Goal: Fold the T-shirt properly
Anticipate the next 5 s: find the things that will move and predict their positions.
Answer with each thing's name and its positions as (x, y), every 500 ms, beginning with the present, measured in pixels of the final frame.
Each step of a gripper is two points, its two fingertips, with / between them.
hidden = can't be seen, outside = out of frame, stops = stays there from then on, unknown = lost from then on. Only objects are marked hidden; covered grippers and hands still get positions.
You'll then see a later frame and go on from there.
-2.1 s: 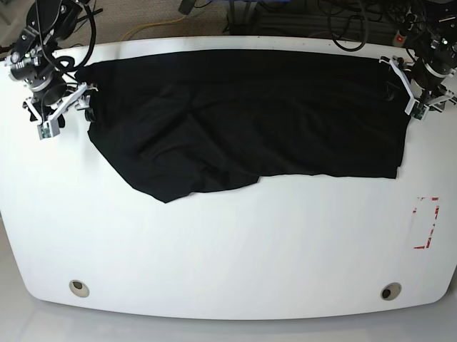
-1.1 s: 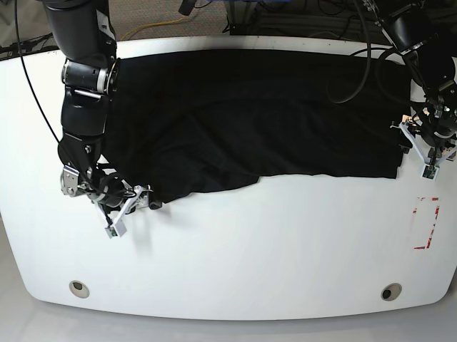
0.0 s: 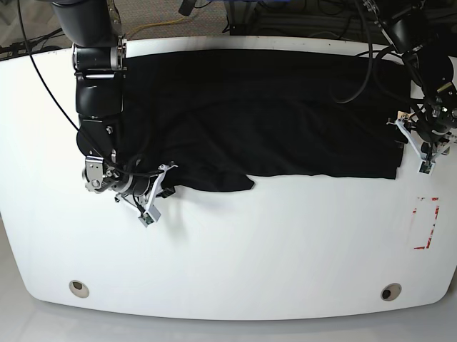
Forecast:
black T-shirt: (241, 116) (241, 118) (241, 120) (240, 122) (240, 123) (240, 123) (240, 123) (240, 123) (240, 139) (239, 138) (233, 119)
robot's left gripper: (422, 155)/(401, 150) (422, 175)/(395, 174) (409, 183)/(382, 181) (408, 179)/(382, 176) (409, 179)/(382, 176) (407, 187)/(380, 185) (399, 180)/(373, 179) (380, 180)/(379, 180) (392, 196)/(391, 195) (390, 183)/(389, 183) (386, 143)/(385, 142)
robot's right gripper: (171, 192)/(170, 193) (159, 209)/(158, 209) (151, 213)/(126, 224) (152, 217)/(125, 221) (173, 214)/(148, 213) (165, 208)/(164, 208) (165, 208)/(164, 208) (162, 208)/(162, 208) (139, 227)/(138, 227) (117, 213)/(116, 214) (110, 141)/(109, 141)

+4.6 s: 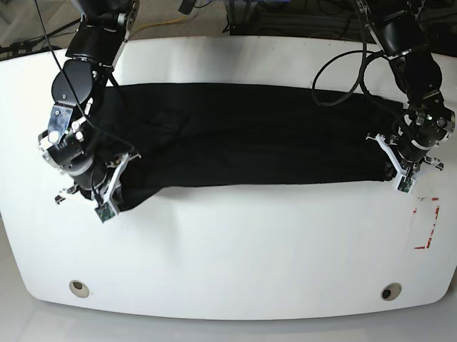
black T-shirt: (239, 138) (232, 117) (227, 107) (226, 115) (226, 124) (226, 135) (226, 140) stops
robot's left gripper: (390, 180)/(389, 180) (386, 137)/(385, 136) (401, 130)/(376, 117) (406, 149)/(380, 136) (389, 120)/(369, 110) (384, 139)/(364, 132) (389, 144)/(369, 136) stops
robot's right gripper: (116, 207)/(115, 207) (111, 133)/(110, 133) (116, 104)/(92, 106) (112, 129)/(83, 134) (130, 118)/(110, 118) (122, 160)/(102, 159) (110, 164)/(88, 164) (124, 179)/(104, 176) (121, 184)/(120, 184) (109, 174)/(108, 174) (102, 148)/(89, 148)

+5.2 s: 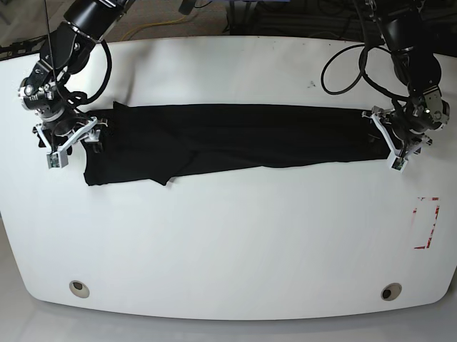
black T-shirt: (226, 140) (225, 141) (224, 142) (224, 142) (215, 143) (201, 144) (192, 146) (183, 148) stops
robot's left gripper: (389, 144)/(369, 136) (387, 156)/(367, 149) (413, 142)/(390, 143) (383, 142)/(362, 142) (374, 139)/(370, 138) (317, 150)/(314, 146) (261, 166)/(258, 162) (232, 167)/(228, 164) (212, 171)/(196, 151) (217, 203)/(199, 172) (251, 160)/(233, 135)
robot's right gripper: (100, 151)/(73, 151) (135, 134)/(109, 133) (134, 141)/(110, 139) stops

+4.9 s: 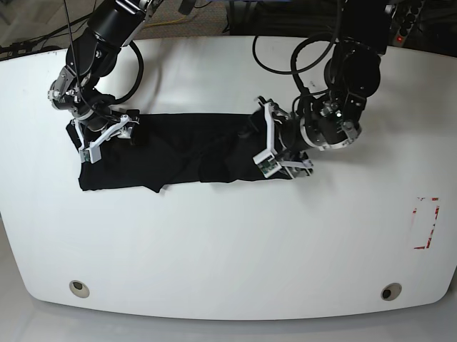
black T-shirt: (182, 148) (182, 148) (183, 148) (184, 148) (185, 148) (184, 148) (189, 149) (196, 149) (204, 150) (196, 152) (198, 154)
robot's left gripper: (264, 171)/(245, 147) (225, 161)/(212, 139) (209, 176)/(197, 155) (188, 196)/(177, 173) (271, 180)/(259, 168) (274, 152)/(273, 152) (279, 155)/(278, 155) (302, 161)/(301, 160) (298, 157)/(298, 157) (292, 157)/(292, 157) (263, 155)/(262, 154)
robot's right gripper: (137, 143)/(112, 140) (137, 143)/(112, 140) (138, 143)/(113, 140) (141, 144)/(116, 141) (141, 146)/(116, 143) (140, 145)/(114, 143) (90, 176)/(68, 164) (95, 164)/(81, 149) (141, 160)/(125, 153) (124, 167)/(122, 167) (141, 188)/(139, 189)

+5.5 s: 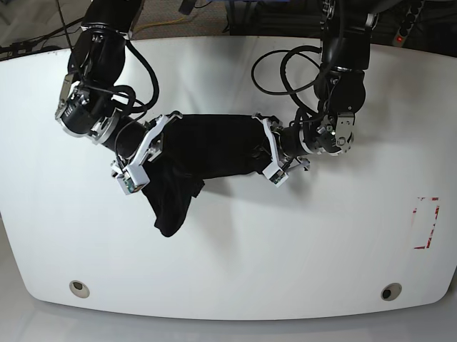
black T-shirt: (201, 157) (215, 154) (231, 155) (237, 156) (238, 156) (238, 155) (243, 154) (255, 151) (255, 151) (255, 151) (256, 155)
robot's left gripper: (253, 152)/(253, 152) (250, 154)/(246, 150) (271, 166)/(265, 162) (339, 172)/(332, 168) (388, 149)/(382, 145) (384, 140)/(378, 136) (377, 134)/(370, 131) (366, 138)/(360, 134) (318, 170)/(312, 164) (257, 165)/(251, 159) (284, 163)/(278, 157)
robot's right gripper: (186, 176)/(184, 178) (247, 156)/(229, 170) (224, 165)/(197, 181) (239, 134)/(215, 155) (271, 113)/(254, 144) (278, 130)/(277, 134) (298, 159)/(297, 162) (313, 132)/(305, 154) (255, 191)/(235, 209) (218, 172)/(208, 179) (220, 167)/(211, 172)

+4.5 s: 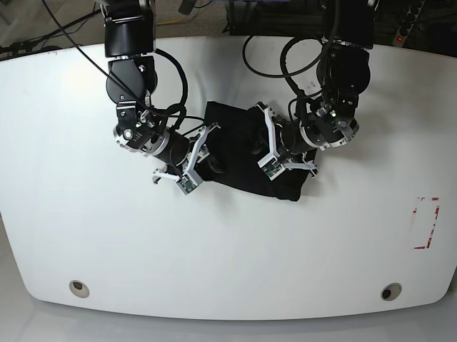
black T-shirt: (255, 151) (256, 155) (258, 158) (286, 153) (314, 147) (316, 149) (374, 140) (447, 130) (452, 122) (456, 115) (456, 115)
robot's left gripper: (257, 165)/(251, 159) (284, 163)/(278, 157) (301, 185)/(296, 179) (282, 168)/(276, 162) (306, 182)/(284, 173) (324, 160)/(304, 156) (367, 162)/(349, 159) (450, 137)/(433, 133) outside/(446, 142) (389, 186)/(368, 178) (354, 118)/(332, 111)
robot's right gripper: (218, 172)/(208, 179) (220, 167)/(211, 172) (208, 181)/(199, 188) (222, 146)/(213, 154) (252, 135)/(244, 143) (229, 142)/(220, 149) (227, 149)/(218, 156) (227, 146)/(218, 153) (228, 147)/(219, 155) (163, 179)/(152, 183) (137, 114)/(127, 116)

